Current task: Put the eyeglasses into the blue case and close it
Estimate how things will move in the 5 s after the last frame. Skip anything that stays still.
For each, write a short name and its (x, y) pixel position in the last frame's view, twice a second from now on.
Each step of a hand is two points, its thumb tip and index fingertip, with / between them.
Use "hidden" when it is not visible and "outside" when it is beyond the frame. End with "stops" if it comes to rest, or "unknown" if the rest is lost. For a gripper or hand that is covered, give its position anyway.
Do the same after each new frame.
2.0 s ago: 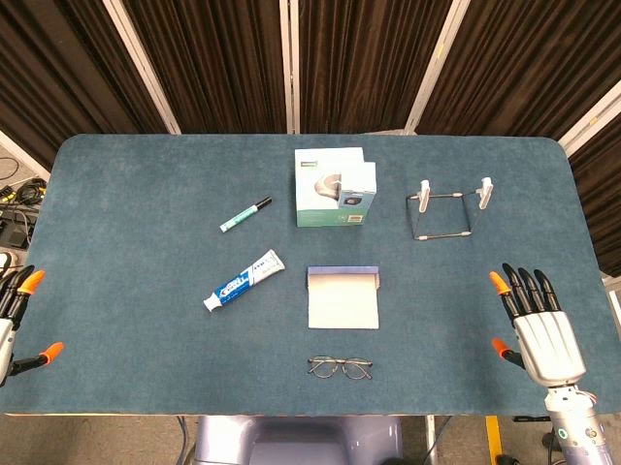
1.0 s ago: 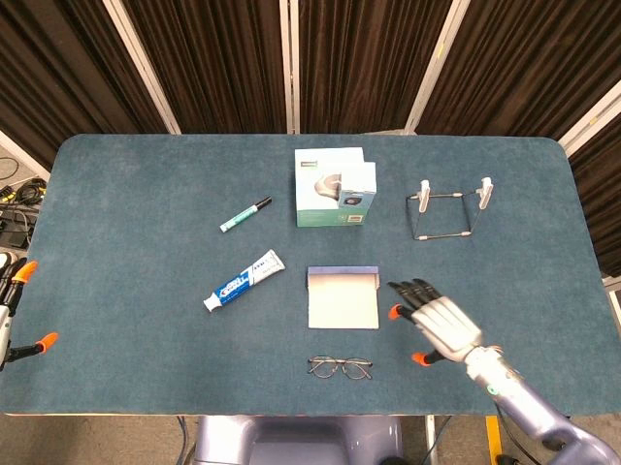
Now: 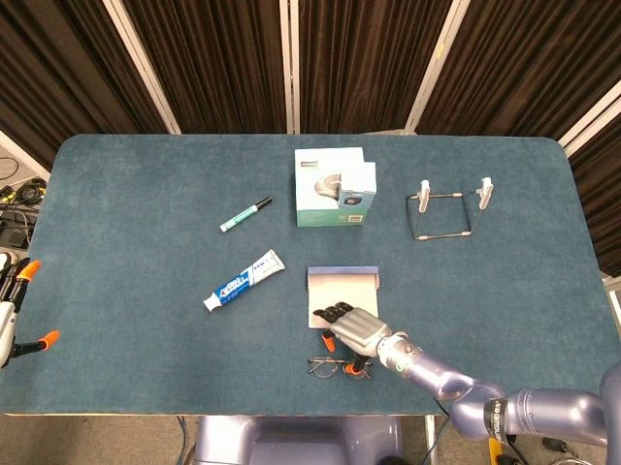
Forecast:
wire-rimmed eyeglasses: (341, 367) (341, 367) (342, 367) (342, 366) (341, 355) (339, 329) (341, 295) (343, 285) stops
right robot hand: (345, 368)/(332, 351) (340, 373)/(329, 357) (343, 365)/(335, 354) (343, 364)/(340, 358) (346, 362)/(343, 356) (346, 339)/(342, 333) (346, 307)/(343, 301) (346, 296)/(344, 293) (344, 303)/(322, 250) (343, 298)/(320, 244) (343, 287)/(326, 234)

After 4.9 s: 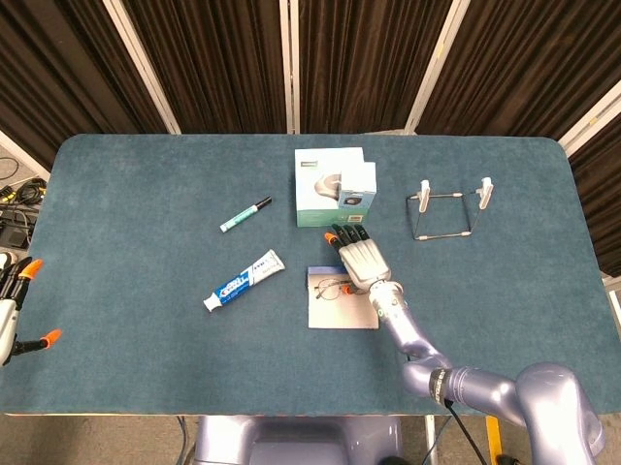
wire-rimmed eyeglasses: (346, 289) (348, 283) (348, 280) (348, 280) (348, 280) (348, 279) (347, 275) (345, 269) (343, 274) (340, 293) (329, 308)
blue folding glasses case: (343, 297) (344, 297) (344, 297) (344, 297) (344, 297) (344, 296) (342, 290) (339, 281) (338, 282) (336, 298) (324, 312)
right robot hand: (343, 288)/(325, 234) (346, 285)/(327, 231) (350, 297)/(329, 240) (358, 329)/(331, 281) (353, 331)/(329, 294) (351, 330)/(330, 297) (347, 324)/(330, 296) (345, 311)/(331, 289) (346, 306)/(336, 290) (348, 317)/(341, 307) (341, 324)/(333, 315)

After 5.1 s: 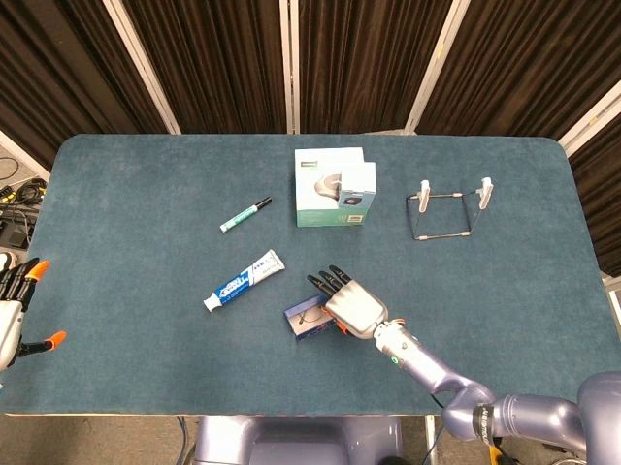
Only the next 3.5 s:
blue folding glasses case: (319, 312) (310, 307) (308, 305) (308, 305) (308, 305) (316, 309) stops
left robot hand: (66, 332)/(49, 261) (65, 331)/(49, 260) (64, 331)/(47, 261) (66, 332)/(48, 261) (65, 331)/(48, 261) (65, 331)/(48, 261) (64, 332)/(46, 261) (56, 335)/(34, 262)
right robot hand: (337, 323)/(329, 314) (320, 307)/(311, 299) (317, 304)/(293, 275) (323, 319)/(286, 277) (323, 324)/(288, 288) (324, 325)/(299, 298) (334, 319)/(301, 285) (411, 312)/(392, 252)

